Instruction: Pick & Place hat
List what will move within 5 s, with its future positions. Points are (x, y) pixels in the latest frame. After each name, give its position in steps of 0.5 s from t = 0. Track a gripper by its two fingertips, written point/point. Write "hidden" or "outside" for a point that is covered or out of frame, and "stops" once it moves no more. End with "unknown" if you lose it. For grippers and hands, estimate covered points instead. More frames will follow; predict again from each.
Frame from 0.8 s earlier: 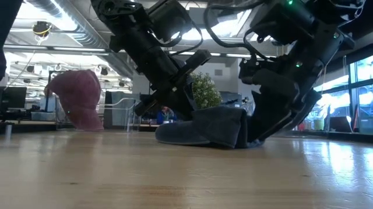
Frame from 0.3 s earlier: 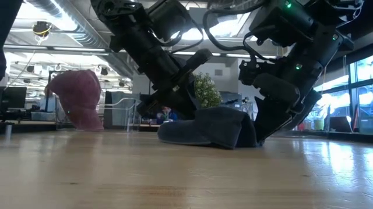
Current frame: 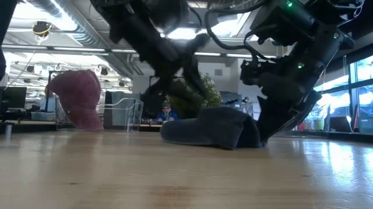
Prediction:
dark gray baseball cap: (212, 128) (234, 102) (259, 51) (275, 61) (281, 75) (283, 88) (285, 92) (285, 94) (285, 101) stops
robot's left gripper: (200, 105)/(207, 99) (194, 38)/(200, 30) (184, 66)/(190, 60) (183, 82)/(190, 77) (181, 84)/(188, 80) (180, 86)/(186, 82) (179, 86)/(186, 82) (179, 86)/(186, 82) (179, 86)/(186, 82) (171, 89)/(177, 87) (142, 32)/(145, 26)
robot's right gripper: (255, 147)/(256, 147) (256, 69)/(257, 70) (265, 25)/(266, 25) (277, 38)/(277, 38) (279, 50)/(279, 50) (277, 65)/(276, 64) (283, 69)/(282, 68) (285, 64)/(284, 64) (280, 75)/(278, 75) (280, 70)/(277, 68) (274, 7)/(270, 18)

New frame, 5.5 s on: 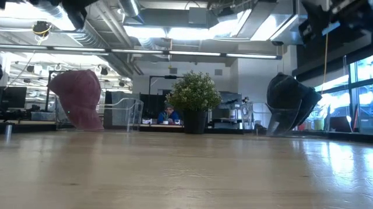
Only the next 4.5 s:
robot's left gripper: outside (97, 32)/(92, 23) (99, 36)/(94, 27) (101, 44)/(96, 37) (101, 54)/(98, 49) stops
robot's right gripper: outside (334, 9)/(308, 30) (338, 7)/(312, 26) (313, 35)/(296, 50) (289, 68)/(283, 76) (289, 72)/(283, 77) (293, 54)/(285, 61) stops

